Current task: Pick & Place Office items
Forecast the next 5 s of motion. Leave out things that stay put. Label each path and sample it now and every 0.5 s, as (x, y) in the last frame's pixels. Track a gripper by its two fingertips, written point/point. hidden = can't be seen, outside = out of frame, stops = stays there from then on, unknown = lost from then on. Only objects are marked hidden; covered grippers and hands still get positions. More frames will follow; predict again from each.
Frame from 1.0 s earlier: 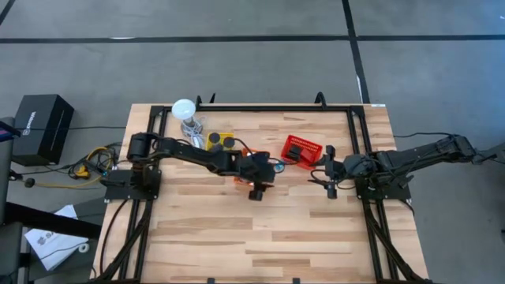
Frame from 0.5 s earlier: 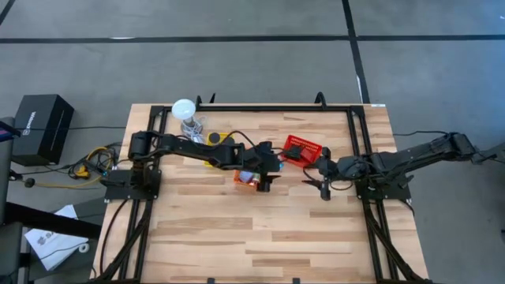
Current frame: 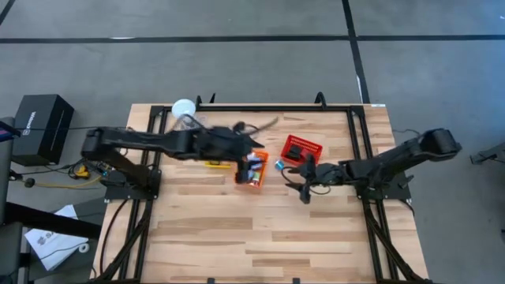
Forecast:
small blue sharpener: (279, 165) (279, 165) hidden hidden hidden hidden hidden hidden (244, 173) stops
robot's left gripper: (265, 148)/(266, 161) (249, 134)/(251, 147) (255, 139)/(257, 152) (255, 139)/(256, 152) (255, 139)/(256, 152) (255, 139)/(256, 152) (255, 139)/(256, 152) (255, 139)/(256, 152) (255, 139)/(256, 152) (253, 141)/(255, 154) (210, 135)/(210, 144)
robot's right gripper: (286, 184)/(288, 173) (276, 181)/(281, 171) (278, 170)/(285, 162) (275, 164)/(283, 156) (274, 165)/(281, 158) (275, 165)/(280, 161) (277, 165)/(280, 160) (258, 168)/(261, 162) (250, 177)/(253, 167) (263, 173)/(267, 161) (290, 160)/(294, 145)

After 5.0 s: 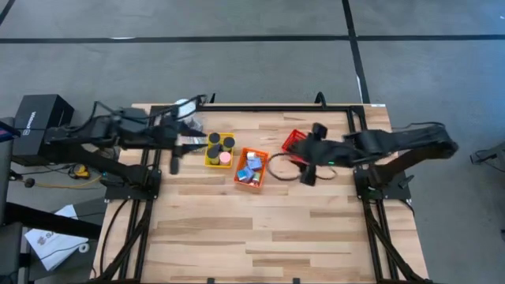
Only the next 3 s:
robot's left gripper: (210, 135)/(210, 144) (188, 145)/(188, 149) (185, 152)/(185, 154) (193, 161)/(193, 162) stops
robot's right gripper: (290, 160)/(294, 145) (312, 162)/(314, 147) (325, 160)/(327, 146) (325, 162)/(327, 149) (320, 165)/(323, 152) stops

